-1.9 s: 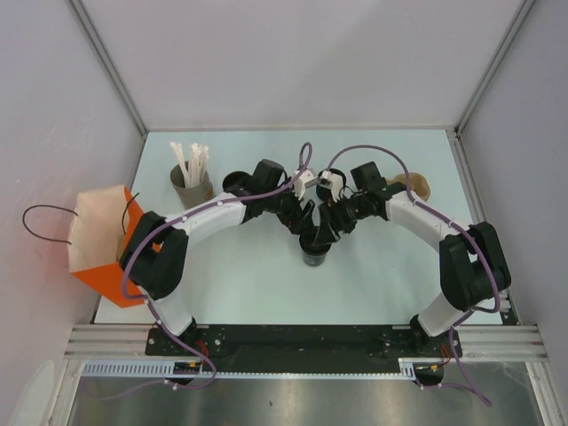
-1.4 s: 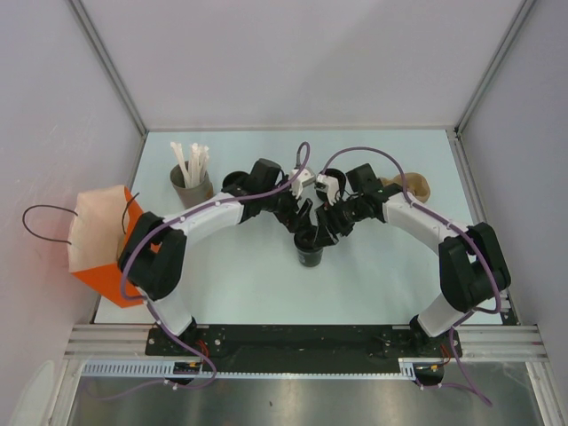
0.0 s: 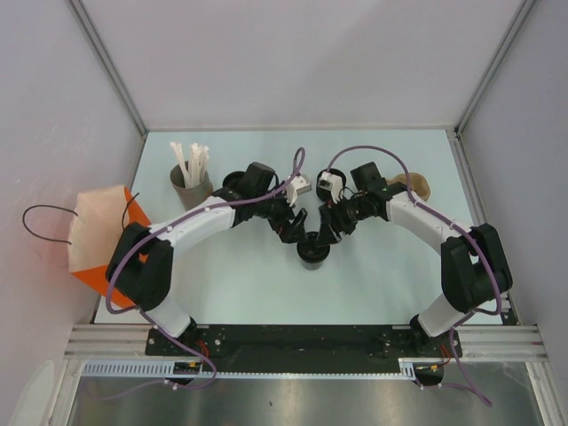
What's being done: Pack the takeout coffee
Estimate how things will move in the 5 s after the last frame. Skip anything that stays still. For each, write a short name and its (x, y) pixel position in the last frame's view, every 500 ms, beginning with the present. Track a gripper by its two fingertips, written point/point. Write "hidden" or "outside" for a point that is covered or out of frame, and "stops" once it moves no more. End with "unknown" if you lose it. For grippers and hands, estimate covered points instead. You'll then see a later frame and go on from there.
robot's left gripper: (294, 219)/(307, 239) (284, 211)/(297, 229) (291, 220)/(301, 237) (302, 236)/(311, 252) (301, 232)/(311, 249) (302, 227)/(312, 242) (302, 226)/(312, 242) (302, 224)/(313, 240) (301, 224)/(311, 240) (294, 215)/(306, 232) (285, 229)/(295, 243)
robot's right gripper: (316, 244)/(326, 234) (315, 242)/(325, 233) (315, 241)/(327, 231) (324, 230)/(337, 219) (326, 231)/(338, 220) (327, 231)/(339, 221) (327, 233)/(338, 222) (320, 241)/(331, 232) (315, 247)/(325, 238) stops

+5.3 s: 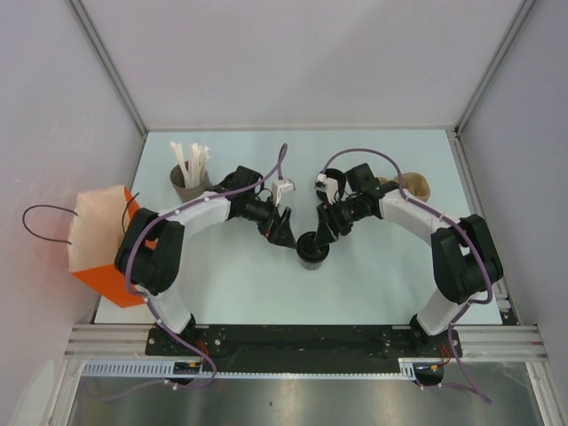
robot's left gripper: (287, 234)/(297, 246) (290, 239)/(298, 247) (294, 239)/(299, 244) (296, 242)/(300, 244) (294, 238)/(301, 242) (302, 225)/(308, 230) (301, 228)/(307, 233) (303, 231)/(307, 235) (300, 226)/(308, 234) (299, 208)/(309, 221) (294, 230)/(302, 242)

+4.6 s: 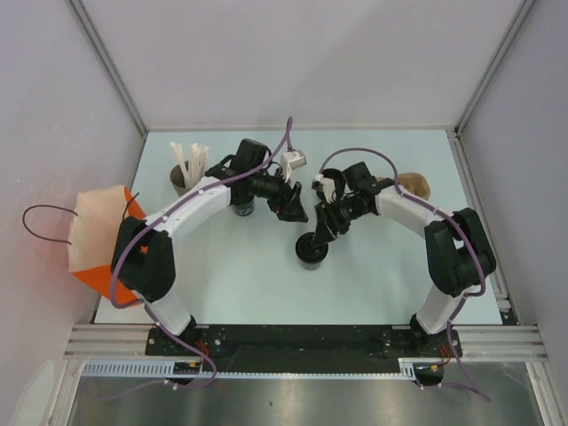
black lidded coffee cup: (311, 250) (314, 250) (312, 250) (312, 250) (313, 249) (316, 246) (318, 243) (321, 241) stops
robot's left gripper: (300, 207)/(308, 220) (294, 231)/(302, 243) (298, 236)/(304, 248) (296, 240)/(302, 252) (294, 245)/(300, 256) (294, 237)/(302, 248) (294, 228)/(303, 240) (296, 217)/(306, 231) (299, 212)/(309, 227) (315, 211)/(325, 226) (319, 222)/(329, 235)
robot's right gripper: (313, 245)/(319, 240) (317, 244)/(328, 235) (320, 239)/(330, 229) (326, 236)/(334, 229) (323, 242)/(330, 235) (324, 244)/(331, 237) (328, 248)/(335, 242) (330, 250)/(338, 243) (334, 244)/(341, 238) (341, 239)/(349, 236) (340, 238)/(348, 235)

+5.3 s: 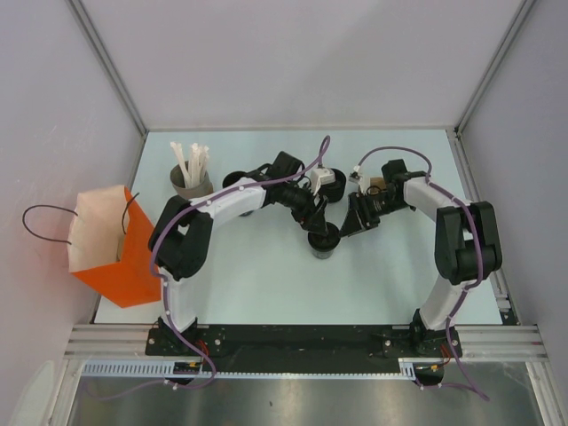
robot's left gripper: (320, 222)/(328, 234) (321, 225)/(326, 233) (322, 226)/(326, 232) (321, 227)/(324, 233) (318, 227)/(322, 233) (317, 228)/(320, 234) (317, 228)/(320, 234) (317, 227)/(320, 234) (316, 227)/(319, 234) (315, 228)/(319, 234) (311, 229)/(315, 236)
robot's right gripper: (340, 235)/(347, 233) (339, 232)/(344, 232) (339, 233)/(343, 234) (338, 234)/(343, 235) (335, 236)/(341, 237) (333, 235)/(340, 236) (334, 235)/(341, 236) (335, 229)/(340, 230) (329, 225)/(333, 227) (328, 227)/(332, 229) (324, 230)/(330, 230)

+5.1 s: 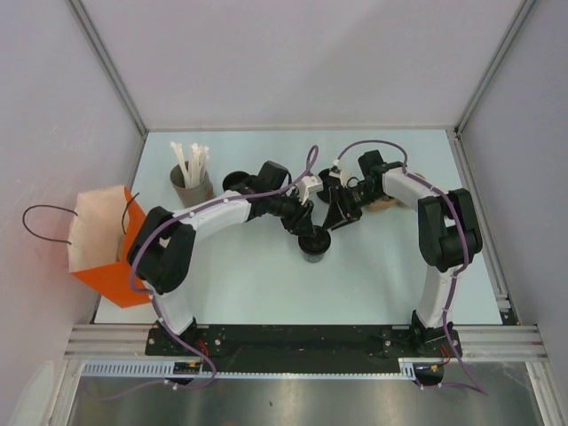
robot's left gripper: (311, 229)/(315, 236) (310, 228)/(314, 235) (307, 223)/(312, 232) (304, 213)/(314, 228) (299, 196)/(311, 218) (252, 166)/(272, 192) (204, 185)/(230, 209) (201, 190)/(228, 212) (198, 189)/(226, 210) stops
robot's right gripper: (324, 229)/(331, 229) (328, 227)/(338, 225) (329, 228)/(338, 225) (330, 229)/(340, 223) (334, 225)/(344, 214) (335, 230)/(348, 214) (320, 242)/(326, 213) (319, 247)/(319, 218) (312, 245)/(311, 218) (314, 249)/(314, 225) (312, 248)/(313, 231)

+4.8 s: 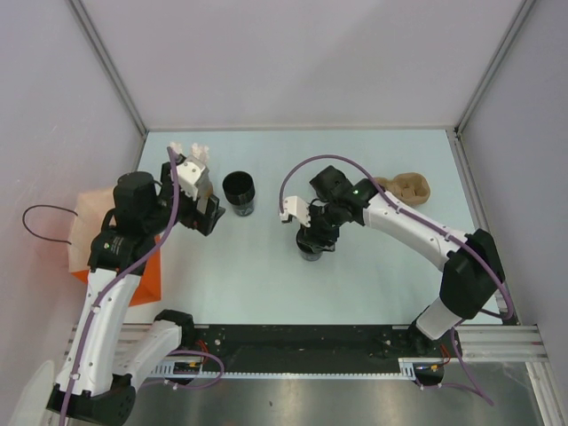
black lidded coffee cup: (312, 242) (312, 242) (312, 242) (316, 234) (325, 226) (334, 222) (338, 222) (338, 222) (343, 217) (354, 206) (371, 197)
orange paper bag: (115, 248) (115, 248) (115, 248) (115, 248) (115, 248) (115, 248) (115, 248) (121, 245) (152, 239) (170, 237) (214, 248)
robot's left gripper: (195, 188)/(224, 208) (195, 188)/(224, 208) (195, 188)/(223, 208) (196, 188)/(224, 208) (175, 163)/(208, 185) (133, 158)/(174, 173) (125, 192)/(151, 199) (139, 195)/(139, 195) (179, 194)/(179, 194) (217, 206)/(217, 206) (256, 218)/(256, 218)
robot's right gripper: (314, 250)/(315, 232) (311, 249)/(311, 233) (311, 251)/(311, 241) (314, 245)/(314, 245) (329, 227)/(329, 227) (341, 217)/(341, 217) (339, 229)/(339, 229) (338, 228)/(338, 228) (343, 222)/(343, 222) (355, 210)/(355, 210) (372, 202)/(372, 202)

